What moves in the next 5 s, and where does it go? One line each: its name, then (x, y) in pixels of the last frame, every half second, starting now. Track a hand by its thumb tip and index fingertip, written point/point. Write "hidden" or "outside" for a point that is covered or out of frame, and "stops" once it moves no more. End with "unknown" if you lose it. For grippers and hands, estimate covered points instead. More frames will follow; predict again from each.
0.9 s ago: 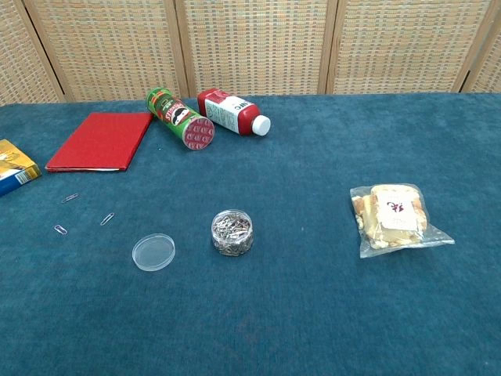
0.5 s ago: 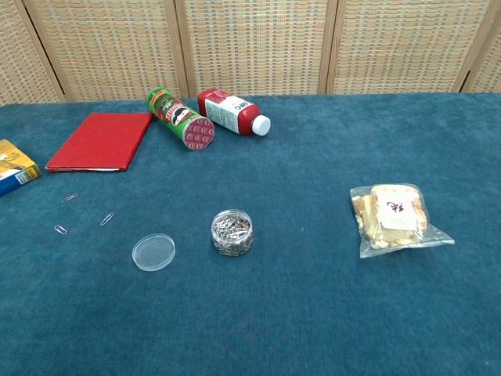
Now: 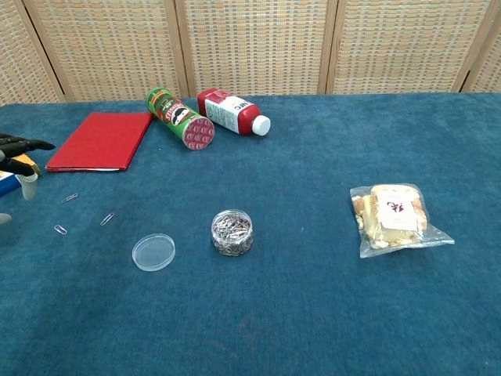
silver paper clip: (60, 230) (60, 230) (60, 230) (60, 230) (59, 231) (58, 232) (57, 232) (60, 224) (105, 184) (193, 178) (218, 214)
left robot hand: (9, 218)/(29, 198) (33, 230)/(49, 217) (46, 233)/(59, 222) (52, 235)/(63, 226) (55, 236)/(63, 229) (56, 234)/(62, 230) (57, 233)/(59, 230) (60, 226)/(63, 222) (104, 185)/(107, 182) (191, 179)/(194, 176) (217, 215)/(221, 212)

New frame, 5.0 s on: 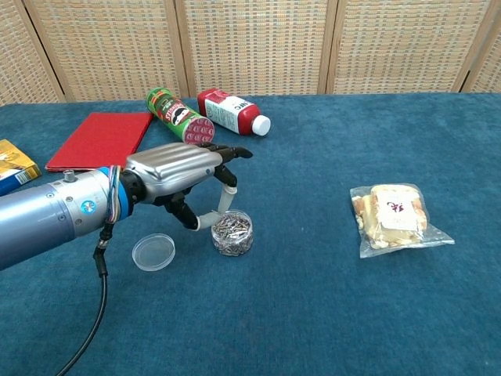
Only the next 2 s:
silver paper clip: (218, 214) (233, 219) (233, 224) stops
left robot hand: (217, 215)/(221, 212) (230, 221)/(235, 215) (222, 230)/(267, 146) (123, 164)/(162, 70) outside

